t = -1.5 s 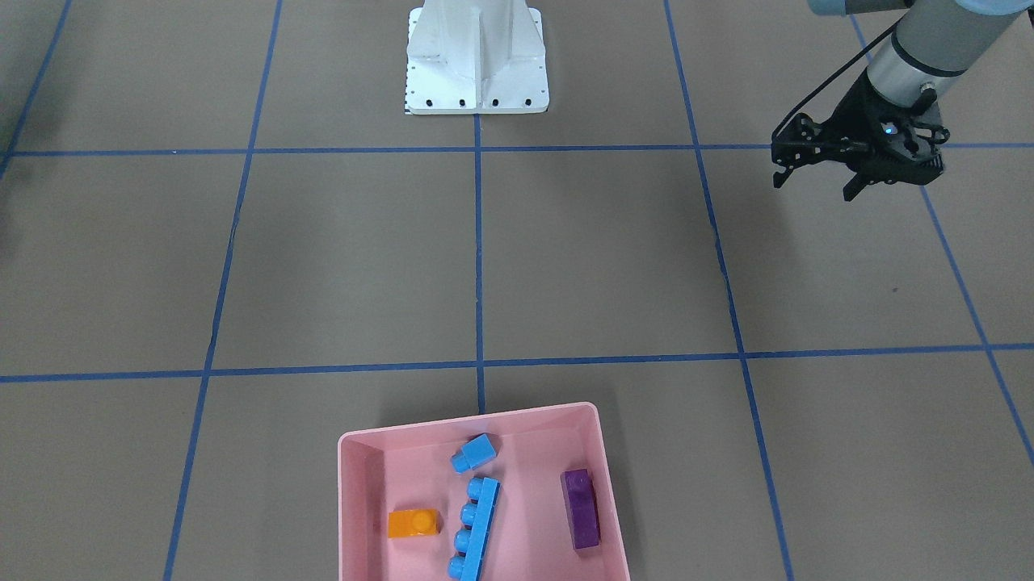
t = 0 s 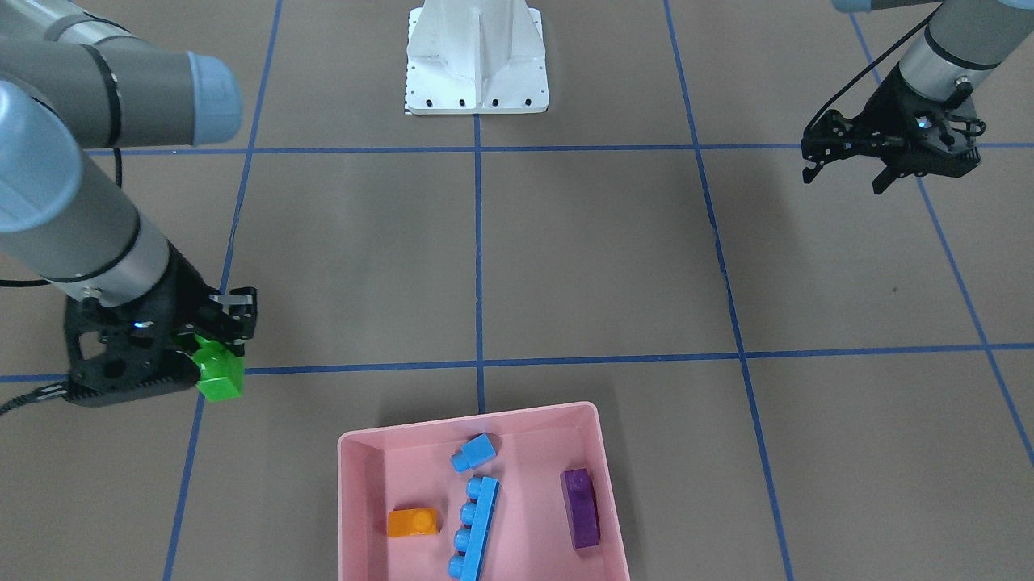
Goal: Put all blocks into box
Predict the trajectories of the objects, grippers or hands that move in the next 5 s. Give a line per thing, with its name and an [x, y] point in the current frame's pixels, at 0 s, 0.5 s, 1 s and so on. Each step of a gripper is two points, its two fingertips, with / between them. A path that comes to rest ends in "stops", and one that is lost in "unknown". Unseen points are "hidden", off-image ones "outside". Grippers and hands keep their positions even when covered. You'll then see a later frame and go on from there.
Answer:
green block: [218, 370] [307, 435] [348, 487] [384, 539] stops
robot's left gripper: [873, 190]/[808, 180] [872, 192]/[808, 182] [870, 193]/[806, 183] [870, 193]/[805, 183] [898, 192]/[832, 180] [1027, 188]/[954, 175] outside outside stops
robot's right gripper: [231, 347]/[200, 352] [348, 438]/[318, 443] [374, 519]/[343, 523] [402, 523]/[350, 526] [382, 511]/[296, 515] [256, 458]/[162, 469] [25, 376]/outside outside outside outside outside

